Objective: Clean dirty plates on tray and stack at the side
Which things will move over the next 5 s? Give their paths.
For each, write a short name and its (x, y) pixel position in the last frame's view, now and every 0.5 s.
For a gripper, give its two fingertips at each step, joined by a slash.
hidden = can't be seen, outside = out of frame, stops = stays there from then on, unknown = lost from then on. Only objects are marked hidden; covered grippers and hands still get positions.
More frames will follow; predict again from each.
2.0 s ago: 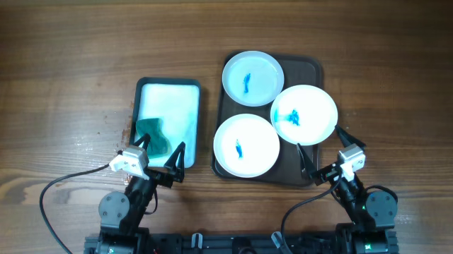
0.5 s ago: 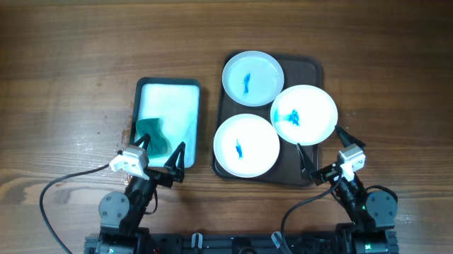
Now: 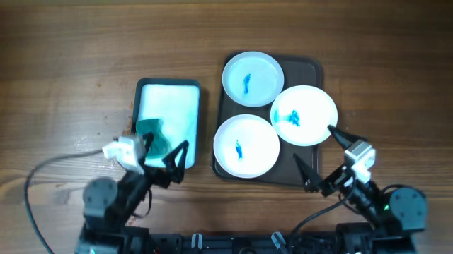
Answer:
green and yellow sponge: (152, 137) (152, 137) (153, 139) (155, 144) (166, 138) (165, 138) (203, 123) (233, 135) (244, 139) (250, 137) (257, 138)
black tub of soapy water: (166, 123) (166, 123) (165, 123) (165, 122) (175, 118) stops
robot's left gripper: (154, 133)/(185, 141) (159, 121)/(191, 115) (138, 135)/(175, 131) (147, 147)/(168, 136) (165, 140)/(185, 133) (168, 139)/(168, 139) (186, 126)/(186, 126) (246, 144)/(246, 144) (226, 146)/(226, 146) (259, 154)/(259, 154) (229, 142)/(229, 142)
robot's right gripper: (295, 153)/(328, 127) (292, 130)/(321, 114) (289, 142)/(315, 127) (286, 148)/(299, 149) (274, 149)/(292, 145) (275, 155)/(282, 156) (275, 150)/(276, 150) (273, 146)/(274, 146) stops

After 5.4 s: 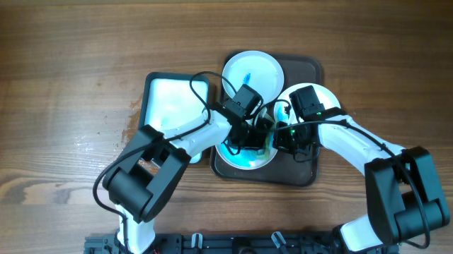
white plate with blue smear: (246, 138) (246, 138) (246, 137) (242, 133) (224, 115) (199, 96) (175, 80) (178, 80) (184, 84) (210, 99) (317, 117)
green and yellow sponge: (263, 138) (241, 127) (219, 117) (197, 111) (175, 127) (166, 133) stops
robot's left gripper: (264, 146)/(264, 146) (224, 137)/(224, 137) (257, 145)/(258, 146) (178, 114)/(178, 114) (148, 131)/(180, 119) (117, 130)/(151, 113) stops
robot's right gripper: (275, 147)/(276, 147) (275, 147)/(276, 147) (275, 147)/(276, 147) (273, 145)/(274, 146) (284, 129)/(284, 129) (209, 71)/(209, 71) (195, 70)/(196, 70) (196, 70)/(197, 70) (196, 70)/(197, 70) (234, 81)/(234, 81) (399, 100)/(399, 100)

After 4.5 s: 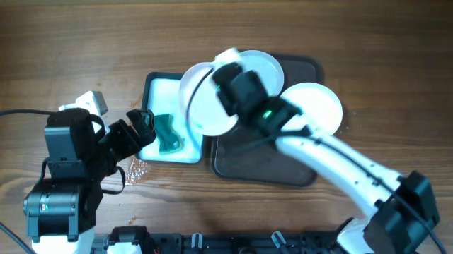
white plate with blue smear: (210, 99) (317, 117) (372, 132) (361, 130) stops
white plate with blue blotch: (309, 113) (309, 113) (309, 113) (308, 113) (304, 113) (269, 139) (260, 146) stops
green and yellow sponge: (166, 133) (166, 133) (166, 133) (166, 133) (166, 133) (166, 133) (168, 140) (170, 140) (172, 137) (171, 139) (183, 127)
robot's left gripper: (117, 131)/(151, 114) (117, 131)/(151, 114) (117, 131)/(151, 114) (120, 132)/(153, 116) (128, 137)/(160, 120) (147, 146)/(181, 136) (167, 146)/(180, 142) (157, 139)/(178, 131) (161, 128)/(162, 128) (171, 138)/(178, 137) (171, 117)/(171, 116)
robot's right gripper: (234, 81)/(234, 81) (399, 100)/(399, 100) (380, 154)/(383, 157) (345, 104)/(362, 111) (334, 125)/(334, 125) (290, 149)/(296, 151) (300, 127)/(312, 129) (301, 130)/(313, 132) (301, 132)/(313, 133) (301, 133)/(313, 134) (294, 131)/(310, 133)

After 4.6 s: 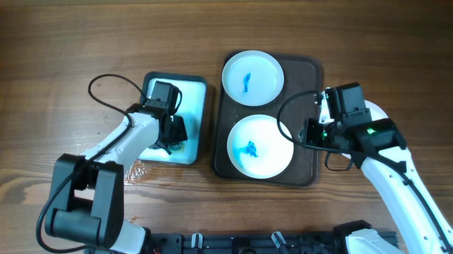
white plate with blue blotch: (260, 146) (258, 144) (256, 141) (256, 140) (256, 135) (259, 133) (258, 136) (258, 138) (255, 138) (247, 134) (206, 112)
green and yellow sponge: (171, 140) (186, 124) (200, 109) (248, 143) (243, 138) (262, 129) (250, 130) (264, 148) (217, 140) (161, 138) (162, 141)
robot's left gripper: (175, 139)/(175, 139) (173, 109)/(173, 109) (199, 112)/(199, 112) (250, 148)/(250, 148) (247, 131)/(247, 131) (265, 128)/(265, 128) (248, 133)/(248, 133) (265, 149)/(265, 149) (229, 133)/(229, 133) (161, 143)/(167, 141) (129, 114)/(166, 102)
robot's right gripper: (301, 134)/(315, 135) (292, 133)/(306, 134) (286, 142)/(287, 142) (286, 142)/(287, 142) (288, 142)/(288, 142) (289, 142)/(289, 142) (288, 143)/(288, 143) (288, 143)/(289, 143) (286, 143)/(286, 144) (287, 143)/(287, 143) (261, 105)/(261, 105)

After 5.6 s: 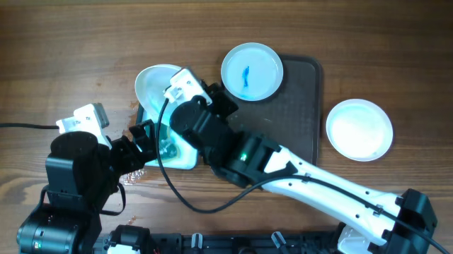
white plate with blue blotch: (170, 96) (177, 93) (176, 92) (182, 85) (199, 89) (245, 103) (340, 124) (359, 128) stops
pale blue plate with blue streak: (252, 71) (252, 71) (252, 71) (252, 71) (252, 71) (252, 71) (252, 71) (252, 71) (252, 71) (271, 90) (268, 133)
robot's left gripper: (112, 136)/(151, 123) (112, 136)/(150, 123) (111, 136)/(150, 123) (111, 136)/(150, 123) (111, 136)/(150, 123) (111, 136)/(150, 123) (111, 136)/(150, 123) (111, 136)/(150, 123) (111, 136)/(150, 123) (111, 136)/(150, 123) (126, 139)/(163, 128)
robot's right gripper: (201, 82)/(201, 81) (197, 83)/(197, 83) (196, 81)/(196, 81) (197, 76)/(197, 76) (212, 78)/(212, 78) (323, 77)/(323, 77) (390, 146)/(391, 148) (319, 91)/(336, 91) (273, 83)/(286, 82) (307, 88)/(308, 88) (294, 141)/(307, 148)

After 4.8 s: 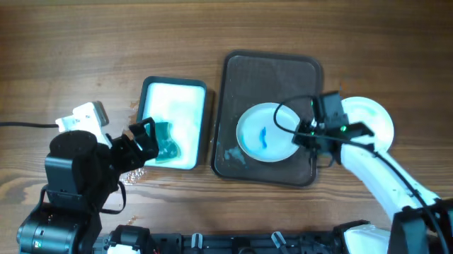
green and yellow sponge: (162, 143) (162, 143) (162, 145) (166, 143) (166, 143) (183, 134) (213, 119) (243, 103) (244, 135) (246, 137) (249, 138)
robot's left gripper: (113, 134)/(151, 121) (145, 148)/(170, 136) (168, 152)/(170, 151) (156, 131)/(160, 129) (149, 134)/(167, 129) (159, 130)/(159, 130) (165, 104)/(165, 104) (243, 99)/(243, 99) (238, 129)/(238, 129) (278, 135)/(278, 135) (241, 130)/(241, 130)
robot's right gripper: (301, 137)/(301, 137) (298, 123)/(312, 124) (300, 133)/(313, 134) (300, 133)/(313, 134) (300, 135)/(313, 136) (296, 130)/(309, 131) (292, 134)/(293, 134) (292, 135)/(292, 135) stops

